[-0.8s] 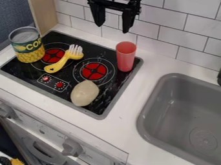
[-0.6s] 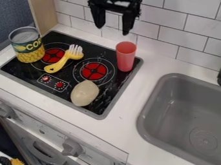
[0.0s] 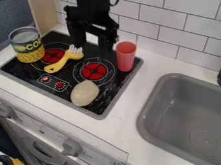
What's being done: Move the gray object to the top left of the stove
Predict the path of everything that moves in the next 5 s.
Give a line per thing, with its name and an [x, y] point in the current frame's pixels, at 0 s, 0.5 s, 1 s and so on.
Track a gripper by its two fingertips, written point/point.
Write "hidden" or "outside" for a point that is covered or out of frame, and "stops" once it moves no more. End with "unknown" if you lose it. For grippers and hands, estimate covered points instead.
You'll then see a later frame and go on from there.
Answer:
beige potato: [85, 93] [84, 93] [80, 92] [76, 92] [74, 93] [76, 73] [78, 52] [80, 32] [77, 33] [74, 39] [72, 40]
black gripper: [80, 49]/[105, 58] [84, 74]/[107, 89] [73, 87]/[96, 101] [67, 92]/[87, 104] [65, 93]/[84, 106] [67, 73]/[86, 84] [68, 54]/[88, 62] [70, 34]/[89, 41] [67, 36]/[87, 42] [64, 41]/[83, 47] [60, 40]/[80, 45]

